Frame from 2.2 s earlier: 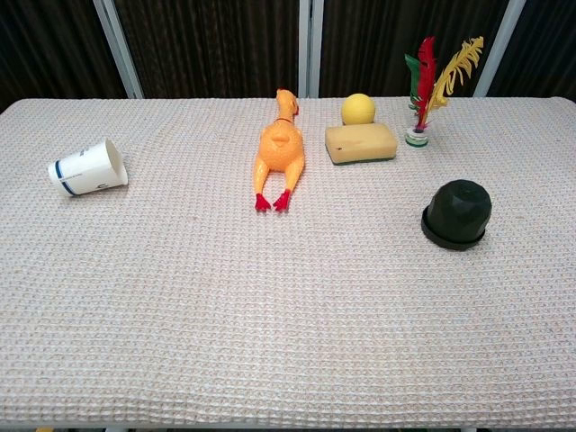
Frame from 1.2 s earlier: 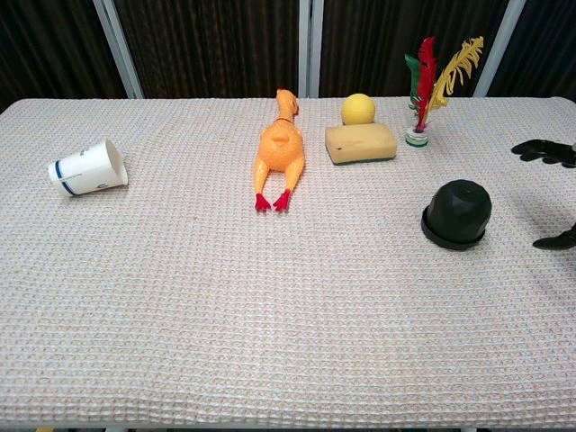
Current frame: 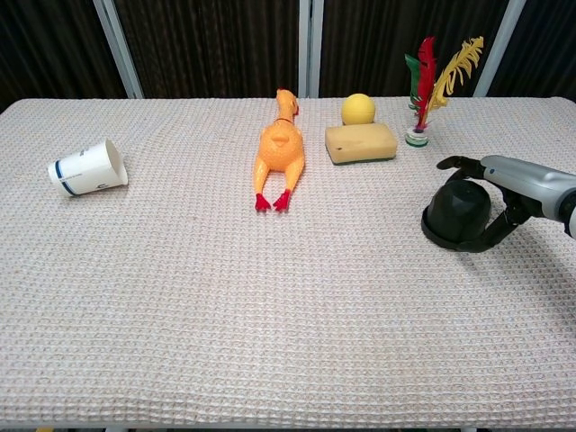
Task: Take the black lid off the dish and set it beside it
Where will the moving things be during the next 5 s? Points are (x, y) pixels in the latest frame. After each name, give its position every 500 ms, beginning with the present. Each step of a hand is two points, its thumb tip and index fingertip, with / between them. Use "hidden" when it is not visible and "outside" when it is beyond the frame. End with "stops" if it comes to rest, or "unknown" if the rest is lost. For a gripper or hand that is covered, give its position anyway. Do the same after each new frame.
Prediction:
black dome-shaped lid: (459, 211) (459, 211) (458, 210) (457, 135) (455, 34) (498, 88) (454, 75) (468, 77) (497, 88) (485, 93) (413, 123)
black round dish: (453, 226) (453, 226) (453, 226) (451, 151) (448, 49) (492, 100) (445, 92) (460, 93) (490, 103) (476, 110) (409, 141)
five-fingered robot hand: (458, 247)/(438, 166) (455, 247)/(437, 168) (455, 246)/(437, 168) (454, 176)/(439, 99) (453, 82)/(441, 6) (502, 158)/(483, 71) (450, 126)/(435, 28) (465, 127)/(446, 27) (495, 135)/(475, 29) (482, 141)/(463, 32) (419, 169)/(380, 69)

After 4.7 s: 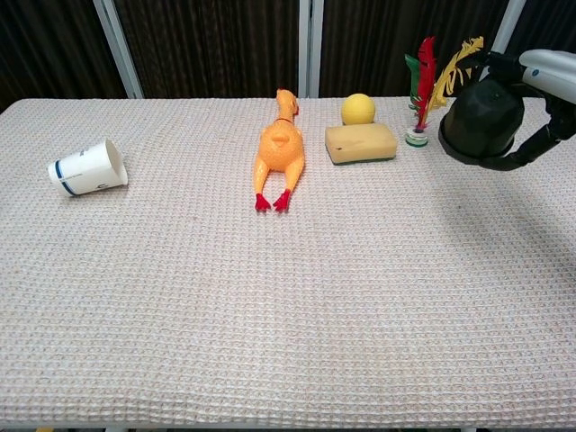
black dome-shaped lid: (483, 118) (352, 127) (419, 112) (464, 158) (464, 214) (477, 225) (477, 225) (474, 222) (473, 220) (485, 177) (549, 180)
black round dish: (475, 135) (351, 147) (415, 131) (464, 172) (466, 228) (472, 239) (472, 239) (469, 236) stops
five-fingered robot hand: (481, 163)/(457, 64) (364, 174)/(313, 73) (425, 156)/(388, 62) (471, 198)/(439, 108) (473, 252)/(441, 166) (485, 266)/(445, 179) (500, 247)/(457, 154) (489, 245)/(453, 176) (482, 241)/(455, 191) (495, 200)/(470, 148) outside

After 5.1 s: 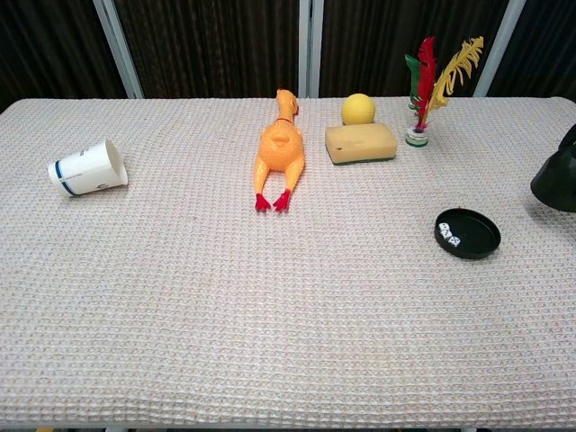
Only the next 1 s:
black dome-shaped lid: (562, 180) (553, 208) (553, 208)
robot's right hand: (572, 187) (570, 157) outside

